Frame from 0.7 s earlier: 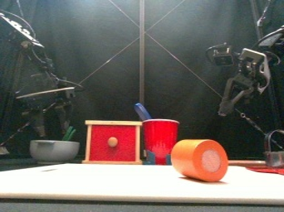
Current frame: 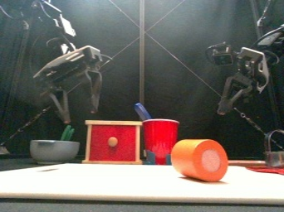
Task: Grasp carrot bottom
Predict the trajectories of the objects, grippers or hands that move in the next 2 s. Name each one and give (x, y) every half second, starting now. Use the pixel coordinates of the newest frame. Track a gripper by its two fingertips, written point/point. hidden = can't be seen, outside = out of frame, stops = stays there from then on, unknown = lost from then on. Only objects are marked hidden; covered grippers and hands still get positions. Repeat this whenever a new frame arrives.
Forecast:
left gripper: (67, 123)/(95, 113) (88, 135)/(133, 122) (112, 147)/(165, 133) (136, 159)/(198, 145) (150, 166)/(217, 152)
right gripper: (219, 113)/(223, 114) (219, 113)/(223, 114) (220, 115)/(224, 116) (221, 117)/(225, 119) (222, 119)/(225, 120)

